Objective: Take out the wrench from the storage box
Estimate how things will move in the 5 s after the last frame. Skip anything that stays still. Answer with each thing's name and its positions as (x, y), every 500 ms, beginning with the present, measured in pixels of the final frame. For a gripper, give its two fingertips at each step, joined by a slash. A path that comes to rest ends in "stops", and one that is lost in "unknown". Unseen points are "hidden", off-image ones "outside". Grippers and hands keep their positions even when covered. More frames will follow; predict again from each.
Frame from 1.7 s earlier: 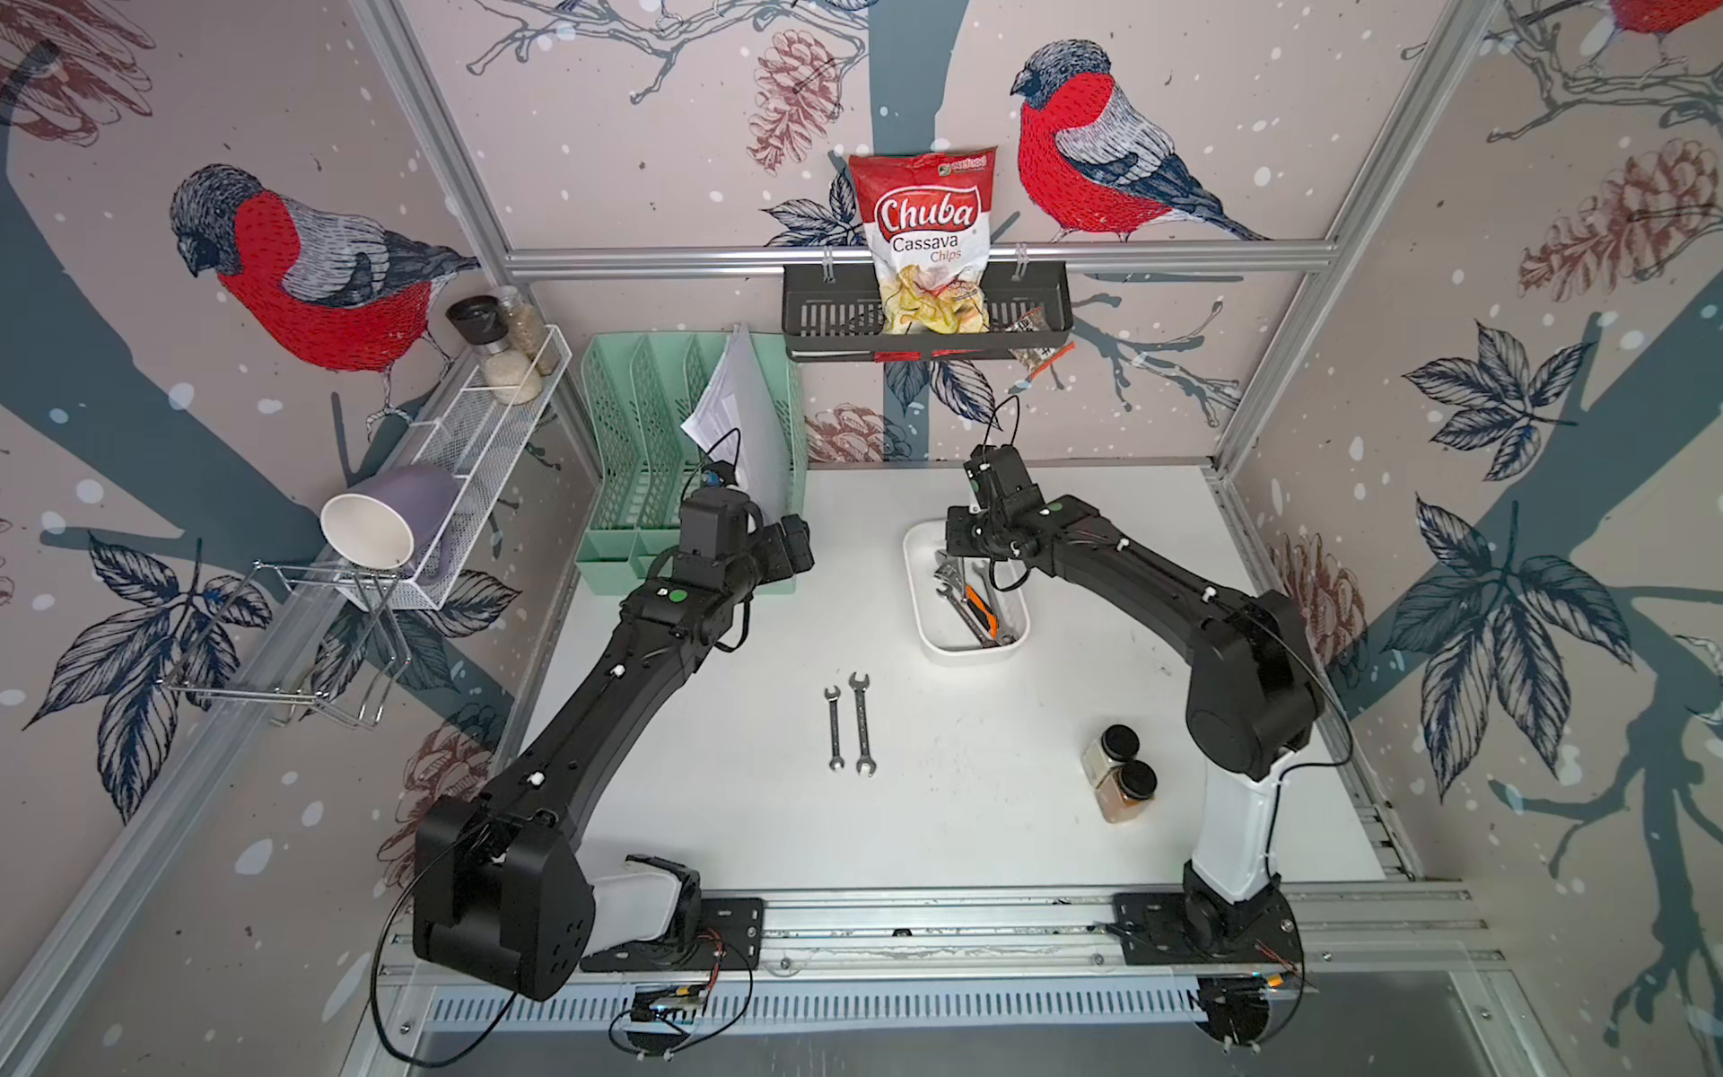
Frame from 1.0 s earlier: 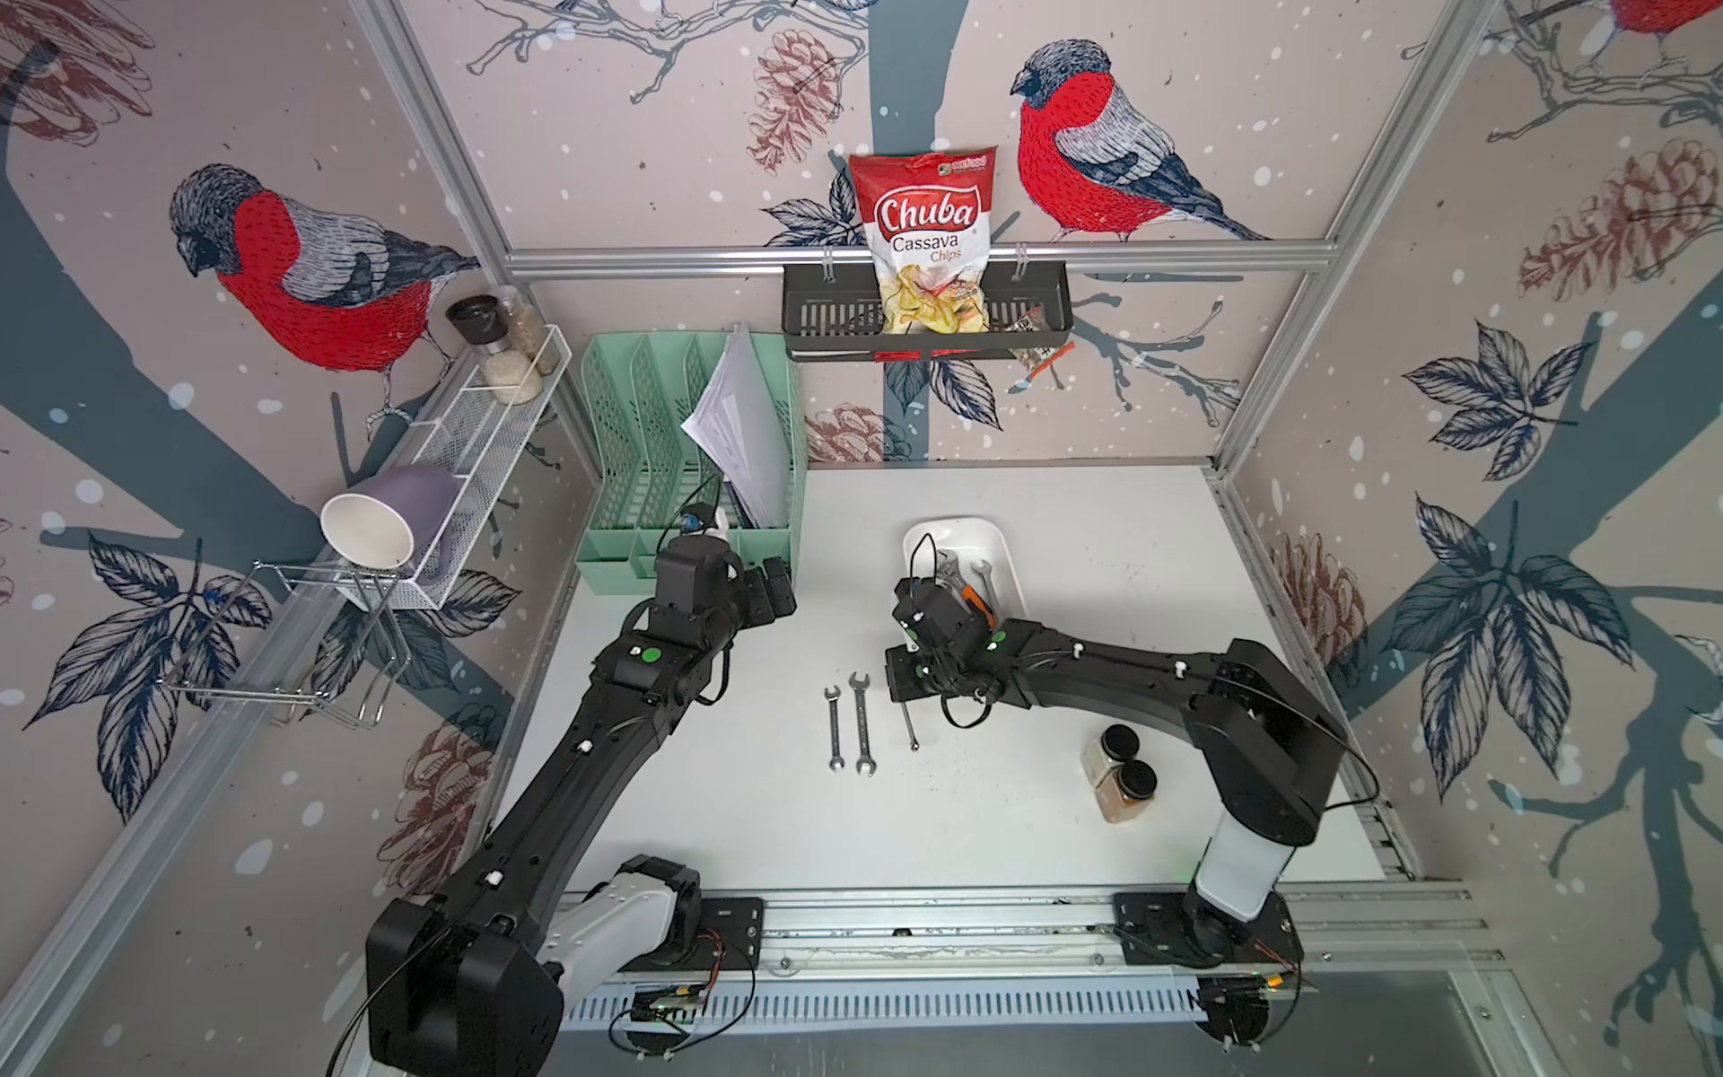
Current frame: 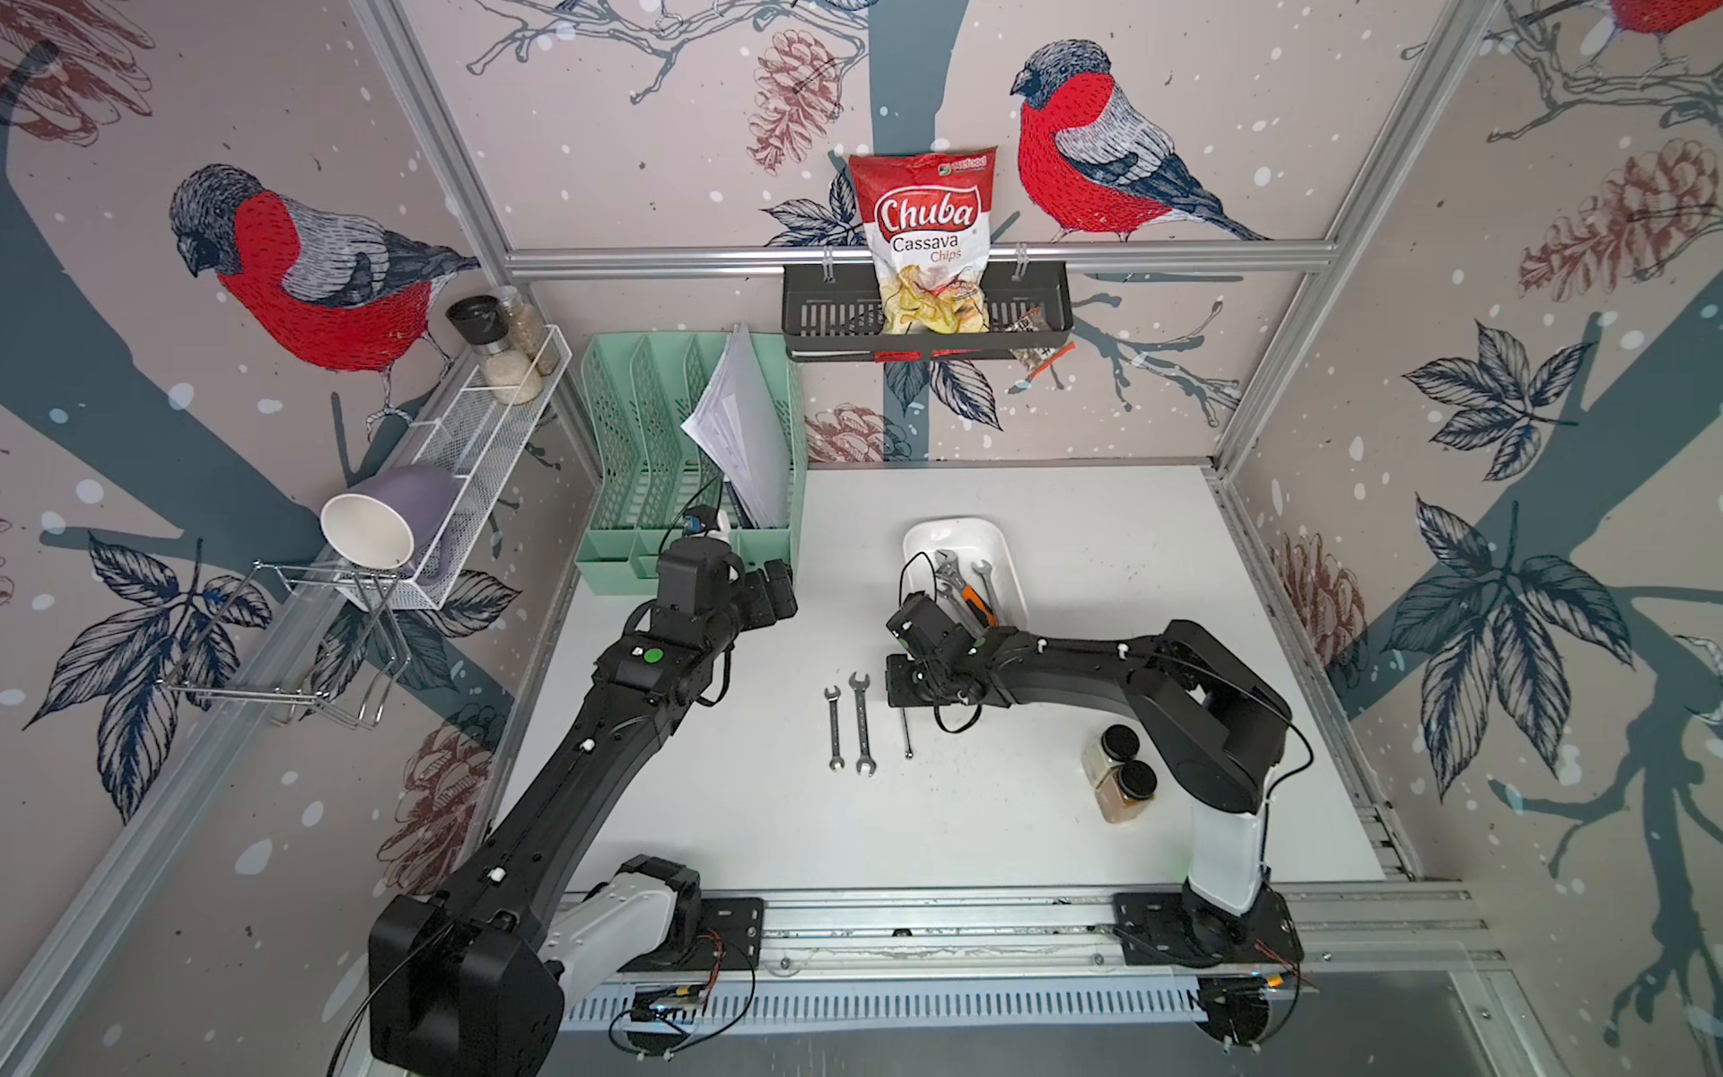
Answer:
robot's left gripper: (725, 582)/(788, 569) (725, 582)/(788, 568) (724, 582)/(787, 568) (724, 582)/(787, 568) (724, 582)/(787, 568) (724, 582)/(787, 568) (730, 565)/(793, 550) (758, 531)/(818, 519) (769, 540)/(828, 530) stops
robot's right gripper: (893, 686)/(897, 685) (891, 683)/(903, 683) (896, 694)/(911, 693) (901, 728)/(919, 725) (894, 738)/(911, 735) (890, 738)/(907, 735) (885, 650)/(904, 646) (963, 586)/(978, 583) (965, 579)/(983, 573) (961, 591)/(979, 584) (956, 599)/(976, 590)

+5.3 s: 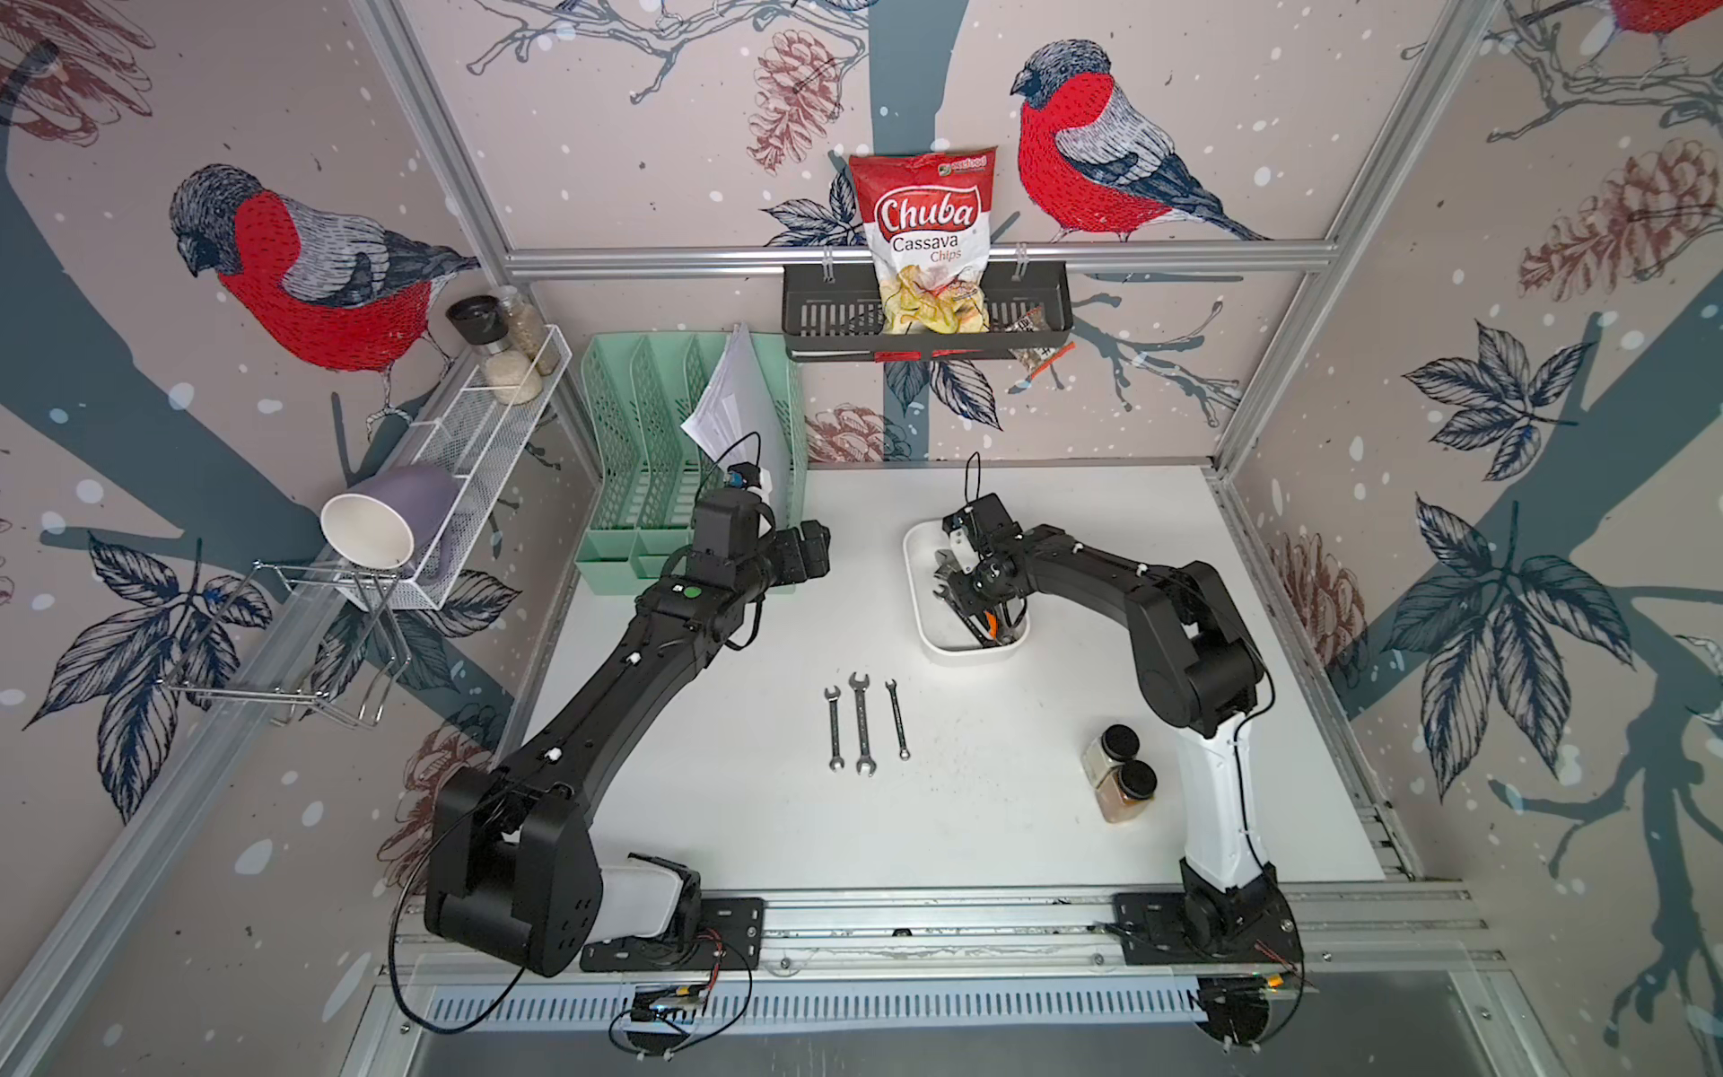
orange-handled adjustable wrench: (972, 598) (969, 598) (964, 590) (955, 565) (944, 573) (936, 628) (927, 712) (938, 723) stops
robot's left gripper: (769, 542)/(827, 533) (767, 541)/(826, 532) (761, 539)/(821, 530) (741, 538)/(804, 524) (723, 545)/(788, 531) (713, 564)/(779, 549) stops
robot's right gripper: (957, 602)/(976, 593) (958, 599)/(971, 593) (950, 584)/(965, 578) (939, 557)/(954, 551) (927, 556)/(943, 552) (919, 618)/(936, 615) (908, 708)/(925, 704) (934, 726)/(952, 725) (932, 722)/(949, 722) (930, 722)/(949, 722) (922, 699)/(949, 699)

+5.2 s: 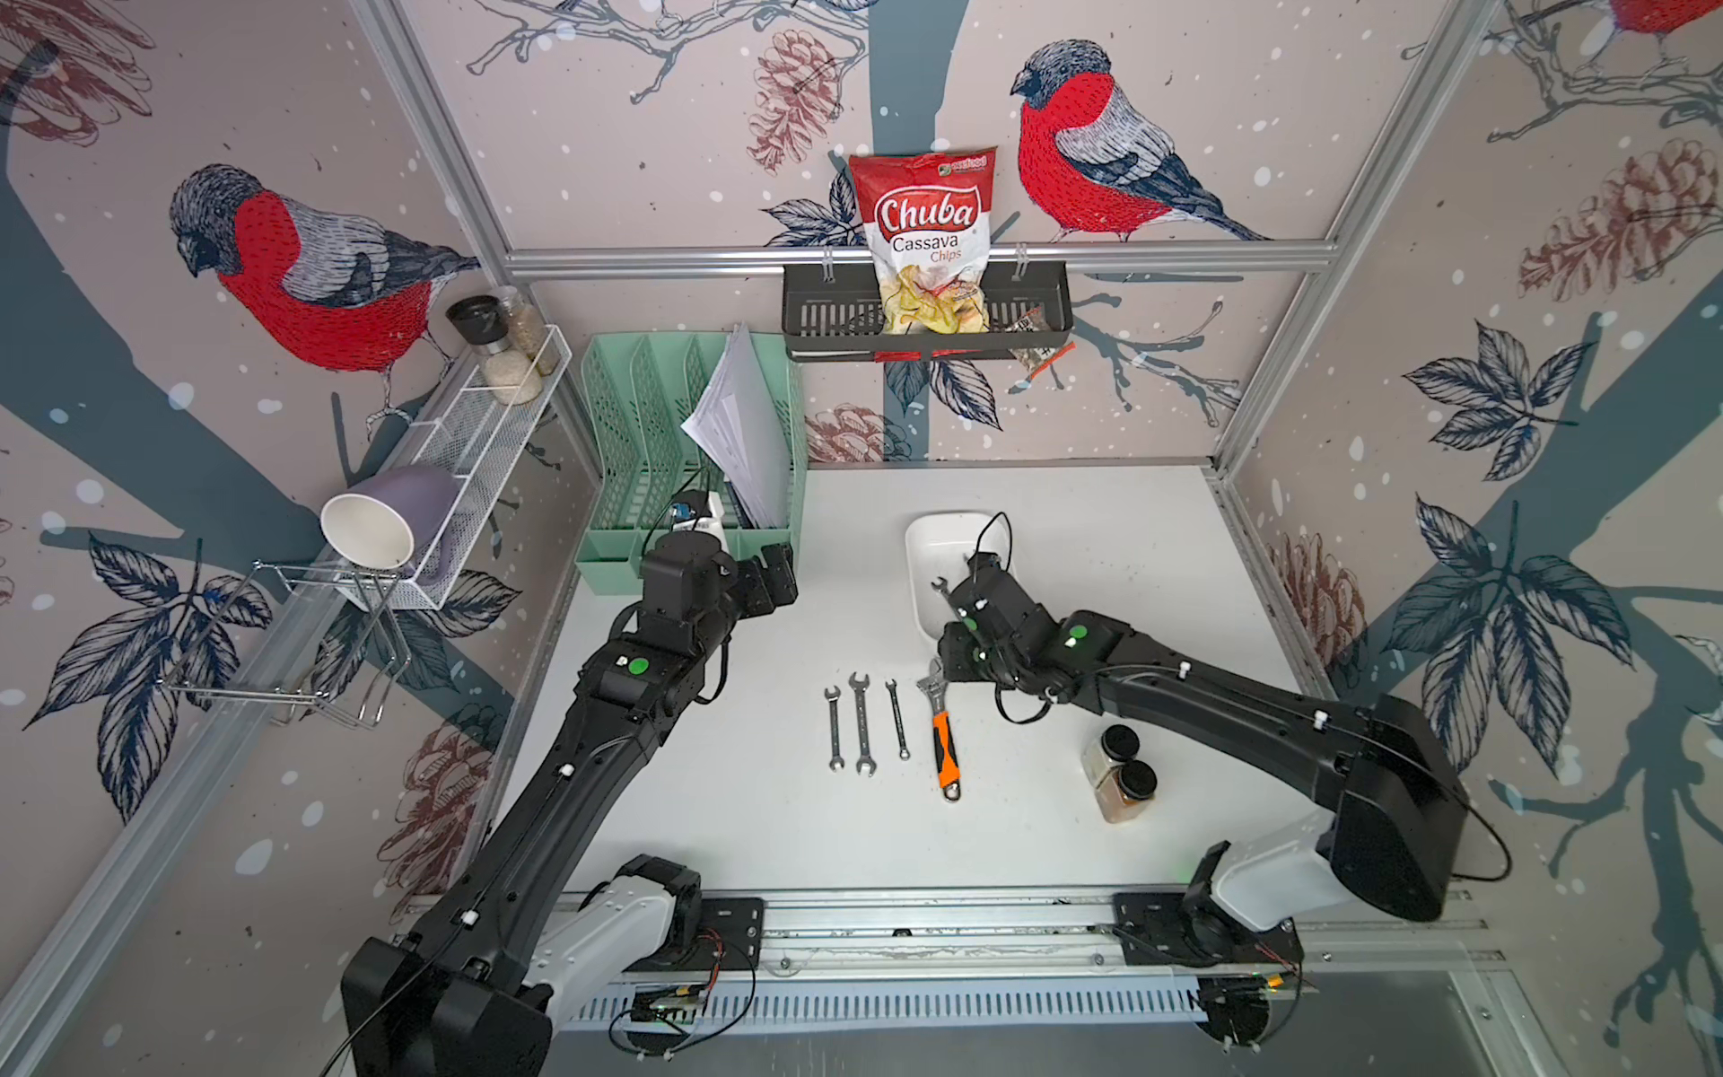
medium silver wrench: (959, 611) (959, 611) (959, 611) (959, 611) (961, 609) (965, 609) (969, 600) (965, 578) (966, 568) (977, 596) (992, 663)
robot's left gripper: (723, 561)/(789, 548) (750, 537)/(812, 524) (755, 549)/(815, 538) (753, 549)/(813, 538) (750, 548)/(810, 537) (748, 548)/(808, 537) stops
robot's right gripper: (940, 646)/(963, 646) (960, 576)/(978, 574) (942, 597)/(963, 591) (944, 610)/(964, 602) (946, 608)/(959, 602) (953, 600)/(962, 597) (955, 586)/(964, 584) (951, 563)/(960, 560) (947, 543)/(957, 540) (964, 564)/(975, 561) (991, 669)/(1004, 666)

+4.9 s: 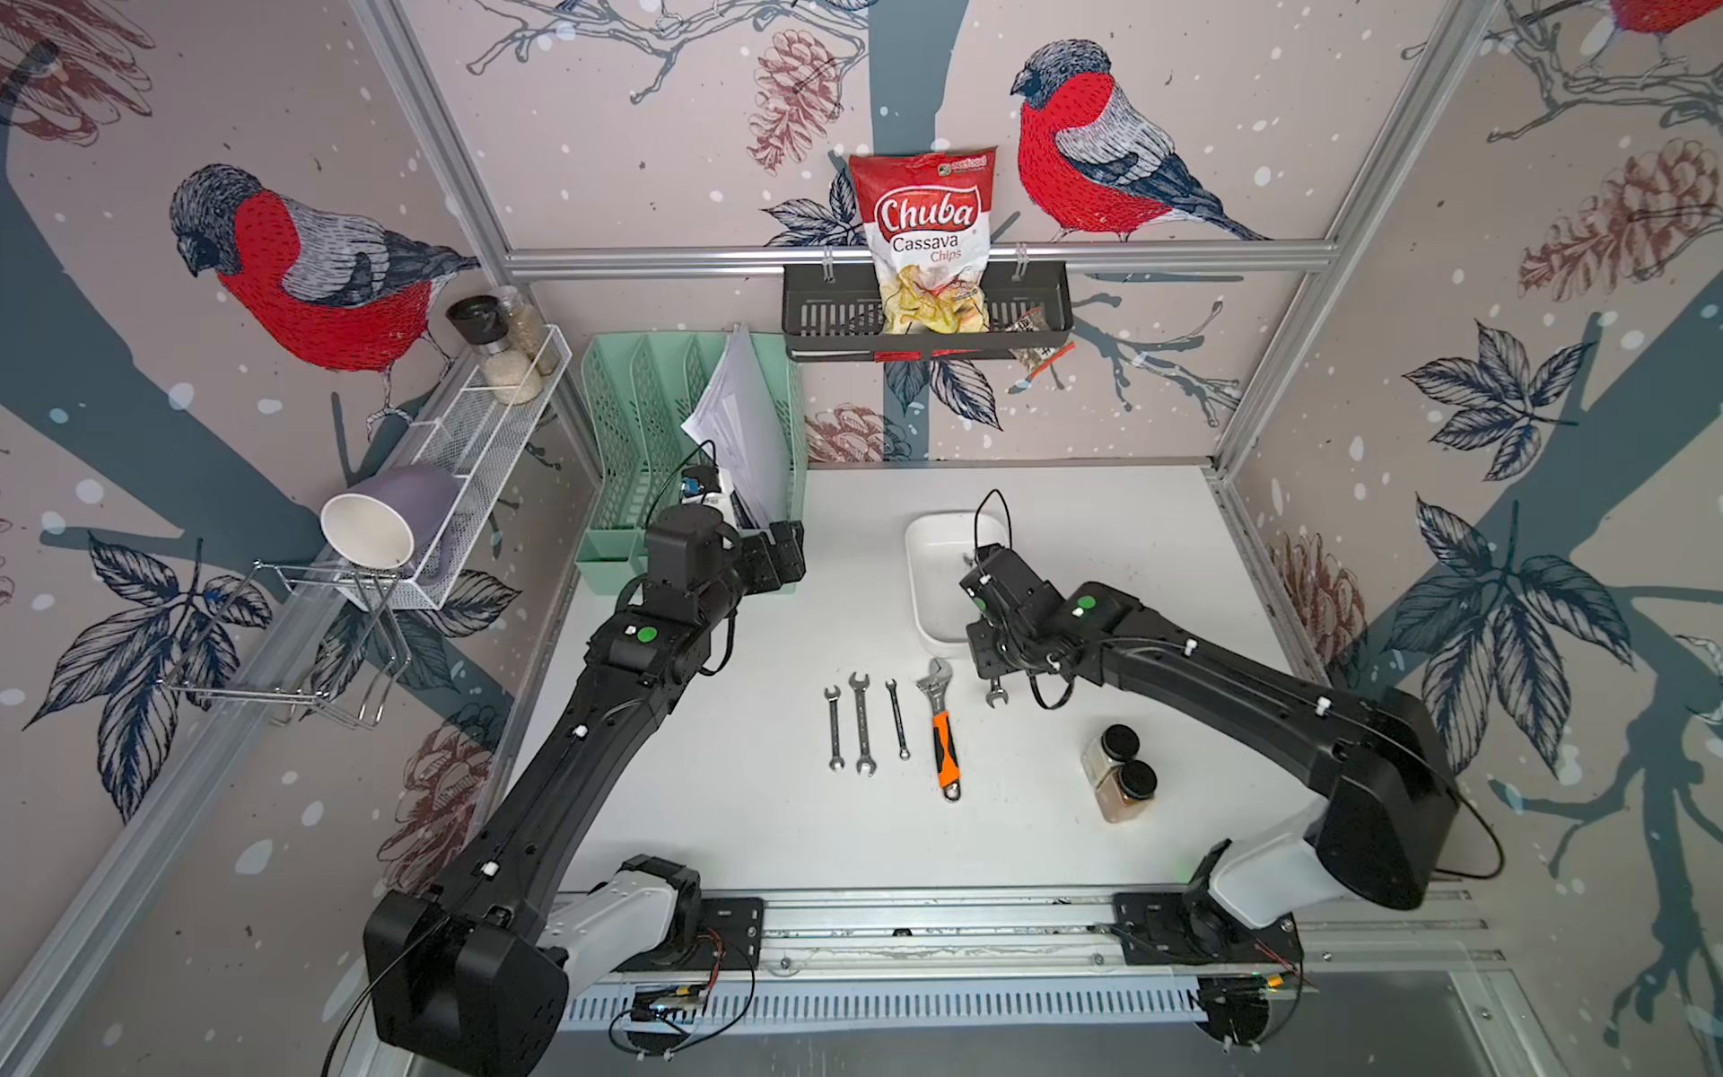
medium silver wrench: (988, 662) (1007, 667) (1025, 671) (1037, 673) (1037, 674) (1037, 677) (1028, 696) (1015, 720) (1008, 729) stops
robot's right gripper: (986, 644)/(999, 641) (990, 709)/(1002, 706) (996, 700)/(1015, 698) (1063, 625)/(1078, 628) (1063, 650)/(1072, 652) (1048, 663)/(1058, 665) (1029, 689)/(1040, 690) (1013, 713)/(1024, 713) (1027, 737)/(1040, 737) (977, 712)/(1002, 705) (987, 729)/(1009, 722)

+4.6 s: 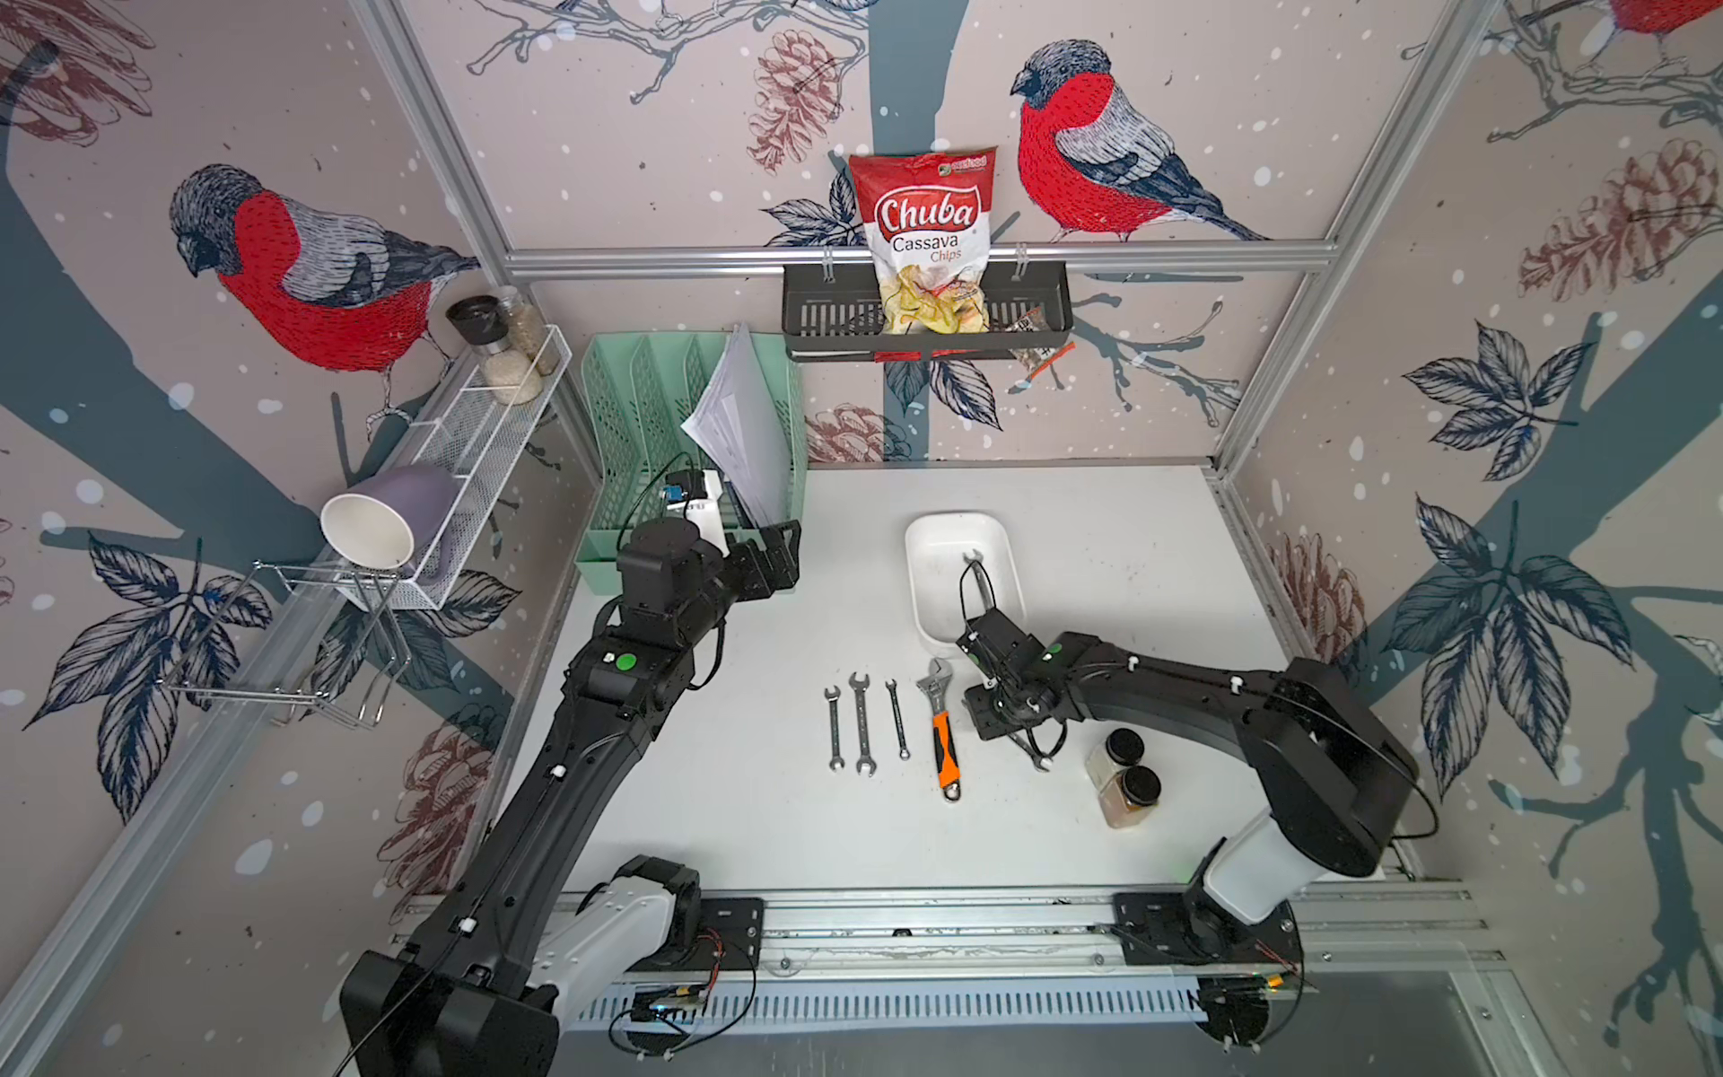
large silver wrench: (985, 595) (985, 595) (985, 595) (985, 595) (985, 595) (986, 595) (987, 595) (982, 595) (977, 593) (975, 583) (971, 563)
robot's left gripper: (734, 536)/(797, 526) (734, 536)/(797, 526) (735, 536)/(798, 526) (736, 534)/(799, 525) (747, 538)/(810, 529) (770, 542)/(832, 534) (769, 558)/(829, 547) stops
robot's right gripper: (977, 718)/(1002, 710) (989, 727)/(1004, 722) (988, 722)/(998, 721) (989, 717)/(1006, 716) (985, 655)/(1006, 654) (976, 568)/(991, 567) (970, 580)/(990, 578) (968, 589)/(980, 587) (965, 585)/(975, 583) (964, 569)/(973, 568) (960, 547)/(970, 546)

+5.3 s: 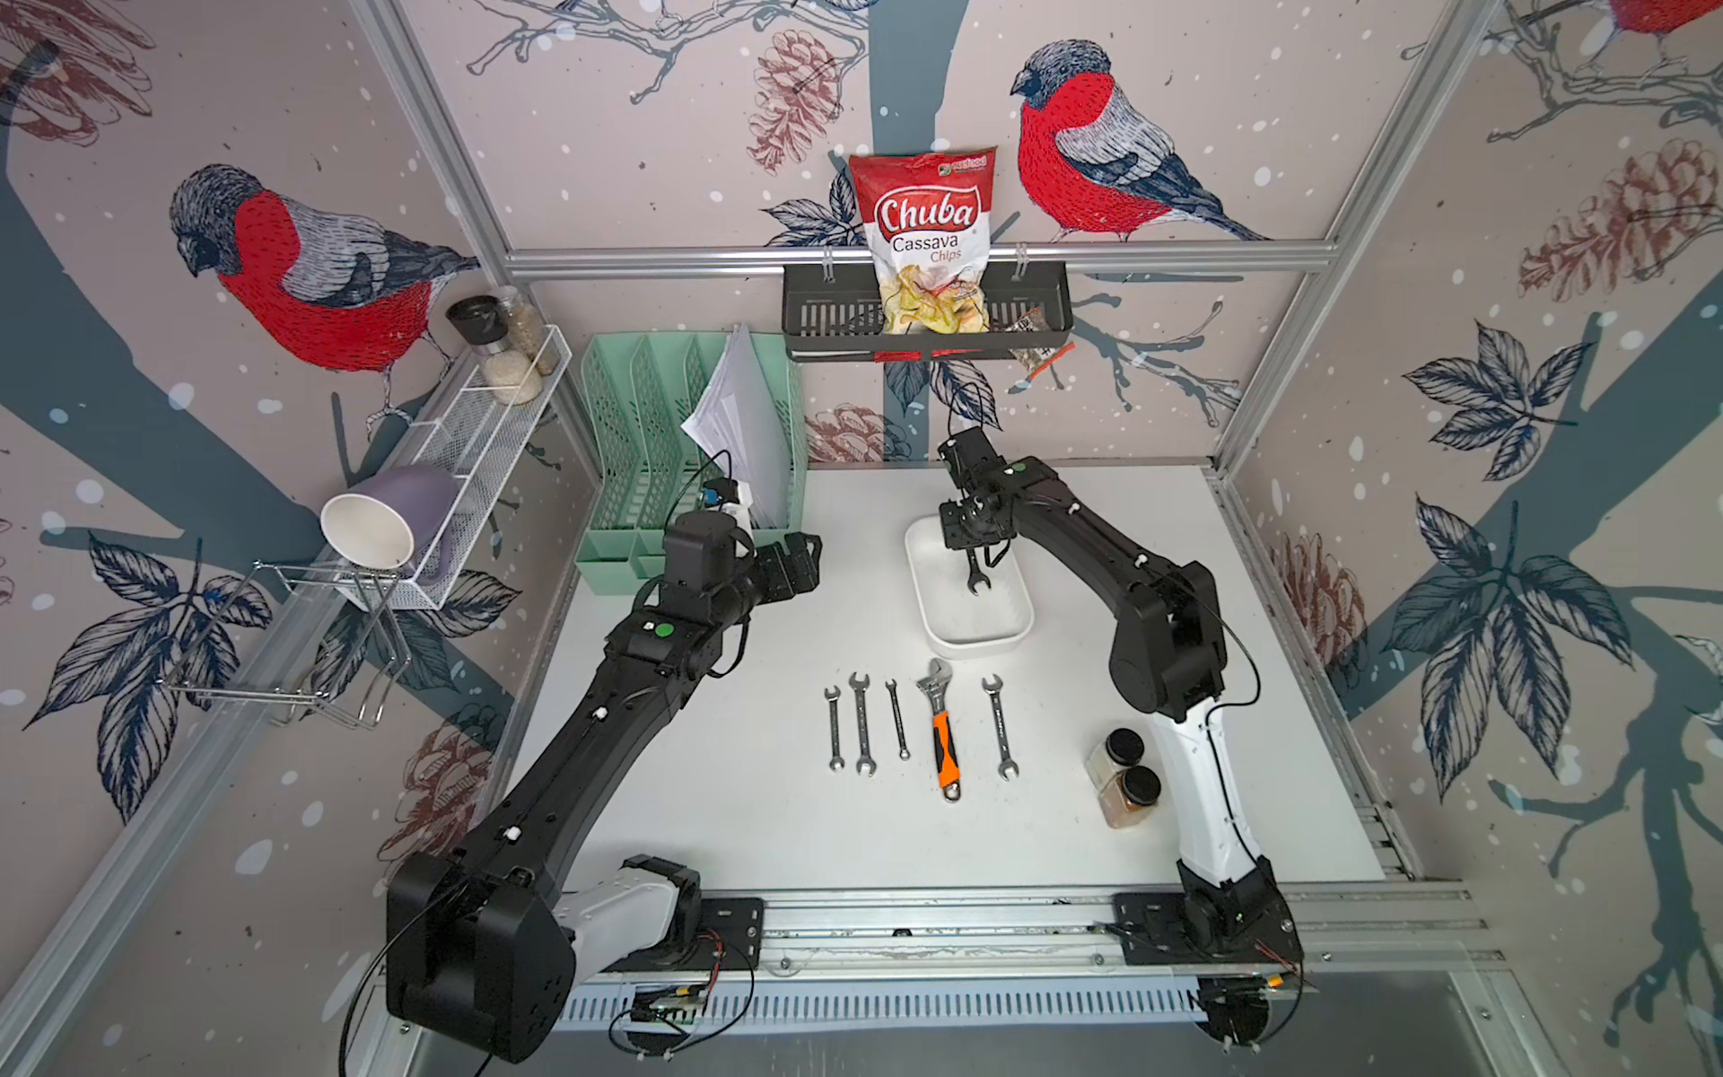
large silver wrench: (969, 549) (969, 557) (999, 633) (1037, 719) stops
robot's left gripper: (761, 554)/(819, 542) (758, 551)/(816, 539) (755, 548)/(814, 536) (761, 549)/(820, 538) (759, 548)/(819, 538) (756, 549)/(817, 538) (748, 547)/(811, 536) (705, 574)/(766, 550) (663, 620)/(727, 610) (667, 616)/(730, 610) (665, 605)/(728, 598)
robot's right gripper: (959, 535)/(969, 533) (957, 538)/(969, 535) (986, 610)/(999, 608) (1027, 698)/(1040, 696) (1027, 704)/(1039, 703) (1026, 703)/(1041, 700) (1004, 662)/(1037, 658) (1090, 560)/(1166, 569) (1168, 594)/(1242, 616) (1164, 617)/(1234, 640) (1163, 592)/(1231, 614)

